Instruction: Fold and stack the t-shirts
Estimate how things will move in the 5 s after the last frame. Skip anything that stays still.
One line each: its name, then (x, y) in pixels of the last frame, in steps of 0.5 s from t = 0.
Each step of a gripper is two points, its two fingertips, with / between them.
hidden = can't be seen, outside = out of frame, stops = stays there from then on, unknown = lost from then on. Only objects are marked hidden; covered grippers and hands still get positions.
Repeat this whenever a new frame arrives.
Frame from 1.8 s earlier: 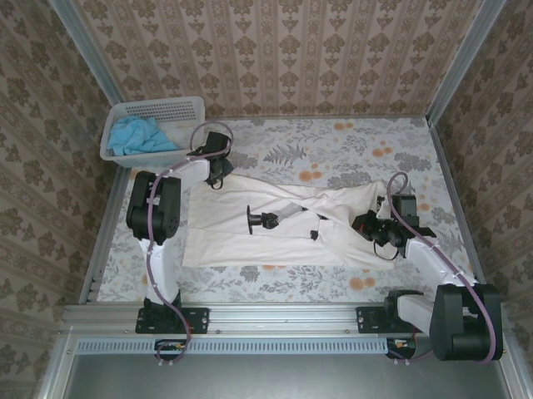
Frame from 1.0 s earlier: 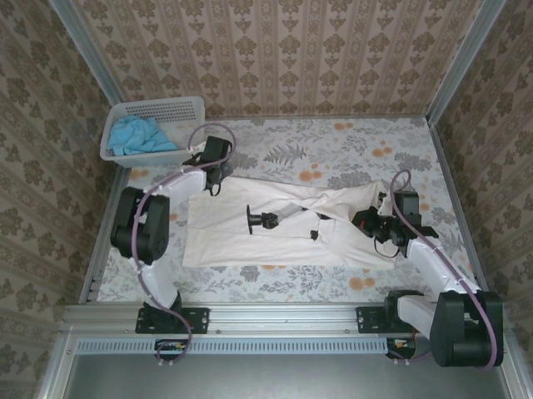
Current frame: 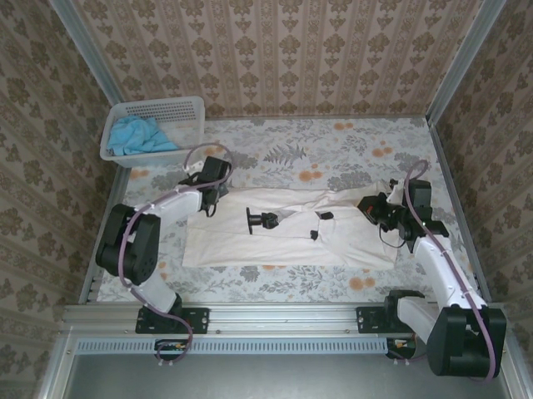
robot's left gripper: (207, 190)/(209, 189) (188, 211)/(195, 204) (188, 185)/(207, 175) (213, 181)/(231, 181) (207, 185)/(221, 187) (207, 183)/(217, 185) (209, 185)/(215, 186) (211, 187)/(211, 187) (206, 184)/(206, 184) (189, 193)/(189, 193) (169, 213)/(175, 206)
robot's right gripper: (357, 204)/(357, 204) (369, 226)/(371, 228) (368, 218)/(374, 227) (343, 208)/(350, 214) (341, 203)/(347, 209) stops

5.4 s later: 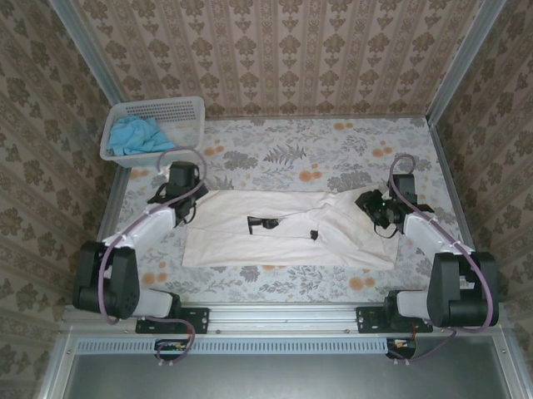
robot's left gripper: (189, 188)/(195, 184) (205, 199)/(210, 197) (192, 204)/(196, 201) (199, 190)/(213, 185) (242, 203)/(253, 203) (242, 204)/(254, 204) (241, 204)/(253, 204) (241, 204)/(253, 204) (241, 203)/(253, 203) (242, 197)/(257, 198) (300, 215)/(315, 223)
robot's right gripper: (358, 203)/(365, 210) (362, 184)/(365, 186) (381, 182)/(385, 185) (350, 176)/(361, 184) (315, 196)/(325, 200) (312, 201)/(320, 203) (314, 206)/(315, 206) (307, 223)/(309, 224) (300, 239)/(312, 243) (350, 217)/(362, 227) (355, 224)/(365, 233)

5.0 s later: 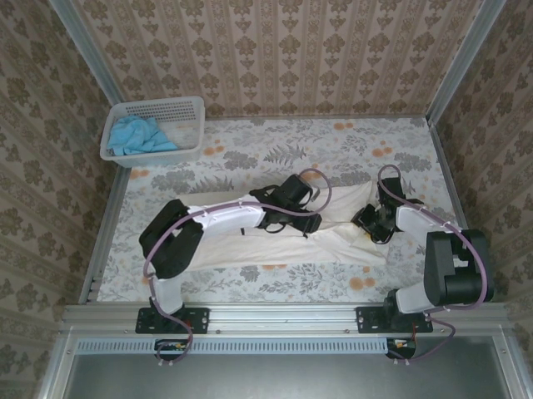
white t-shirt with black print: (281, 228) (281, 228) (281, 228) (281, 228) (281, 228) (281, 228) (281, 227) (280, 225) (279, 218) (278, 211) (278, 211)
robot's left gripper: (299, 215)/(315, 222) (307, 230)/(318, 239) (309, 234)/(311, 235) (307, 226)/(307, 226) (291, 235)/(292, 236) (282, 217)/(291, 225) (234, 193)/(245, 194) (209, 211)/(226, 211) (204, 215)/(223, 214) (209, 218)/(228, 218) (213, 220)/(233, 220)
robot's right gripper: (355, 224)/(365, 233) (354, 224)/(360, 230) (356, 226)/(357, 227) (354, 224)/(355, 224) (341, 244)/(341, 244) (337, 249)/(346, 255) (350, 204)/(359, 210) (346, 184)/(354, 189) (327, 149)/(335, 154) (317, 132)/(329, 137) (324, 143)/(342, 146)

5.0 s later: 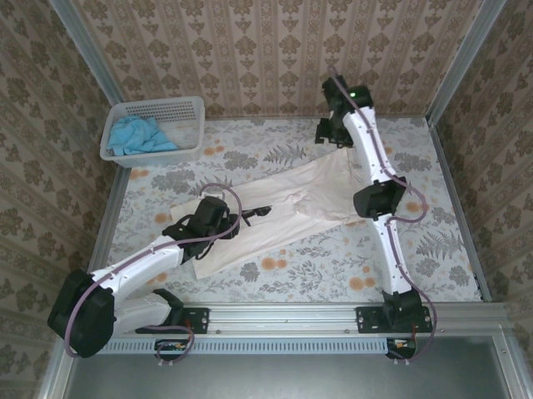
white t-shirt with black print: (278, 211) (278, 211) (278, 211) (276, 204) (270, 197) (270, 198) (277, 202) (284, 205) (284, 205) (282, 205) (275, 202)
robot's left gripper: (213, 220)/(233, 220) (219, 221)/(238, 222) (223, 223)/(243, 224) (224, 222)/(244, 224) (233, 225)/(250, 228) (264, 236)/(279, 243) (285, 240)/(299, 249) (333, 239)/(349, 247) (297, 172)/(313, 175) (302, 158)/(313, 161) (287, 156)/(298, 158)
robot's right gripper: (323, 143)/(341, 146) (351, 161)/(374, 169) (345, 186)/(360, 196) (331, 167)/(346, 175) (301, 142)/(320, 148) (318, 134)/(342, 136) (350, 168)/(381, 172) (379, 214)/(397, 233) (349, 206)/(365, 220) (340, 187)/(352, 196) (340, 189)/(352, 199)

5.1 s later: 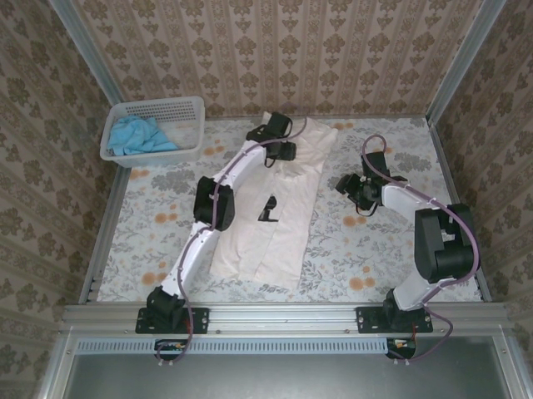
white t-shirt with black print: (273, 202) (258, 194) (255, 192) (255, 192) (255, 192) (255, 192) (255, 192) (256, 193) (267, 209) (268, 204) (266, 186)
robot's left gripper: (278, 153)/(289, 154) (242, 146)/(255, 143) (246, 157)/(265, 154) (210, 250)/(225, 249) (204, 267)/(217, 266) (207, 270)/(217, 267) (209, 270)/(218, 267) (224, 263)/(224, 263) (238, 281)/(238, 281) (231, 257)/(231, 257) (224, 207)/(224, 207)
robot's right gripper: (340, 189)/(352, 199) (321, 202)/(337, 212) (305, 230)/(322, 238) (293, 250)/(305, 253) (292, 256)/(303, 259) (294, 257)/(303, 260) (298, 259)/(298, 259) (300, 261)/(300, 261) (318, 279)/(318, 279) (315, 254)/(316, 255) (305, 200)/(305, 200)

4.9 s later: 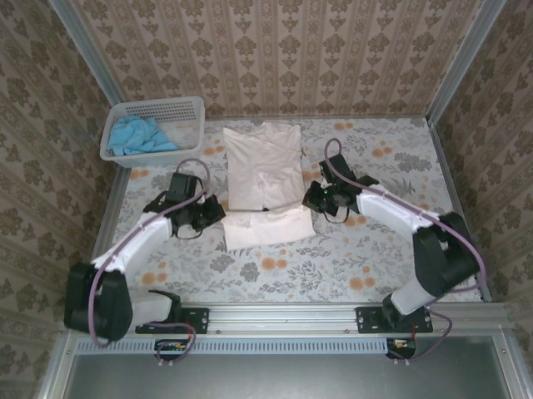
white t-shirt with black print: (266, 187) (266, 181) (266, 181) (266, 181) (268, 187) (276, 201) (281, 209) stops
robot's left gripper: (223, 215)/(223, 215) (229, 193)/(229, 193) (223, 186)/(230, 181) (249, 188)/(255, 187) (253, 230)/(258, 230) (261, 254)/(266, 255) (246, 246)/(254, 246) (263, 227)/(269, 227) (266, 212)/(273, 212) (276, 213)/(282, 214) (265, 231)/(269, 232)
robot's right gripper: (305, 204)/(306, 204) (304, 189)/(304, 190) (301, 180)/(309, 186) (303, 197)/(307, 201) (292, 225)/(294, 226) (304, 253)/(305, 254) (316, 237)/(320, 240) (309, 223)/(311, 224) (306, 219)/(309, 221) stops

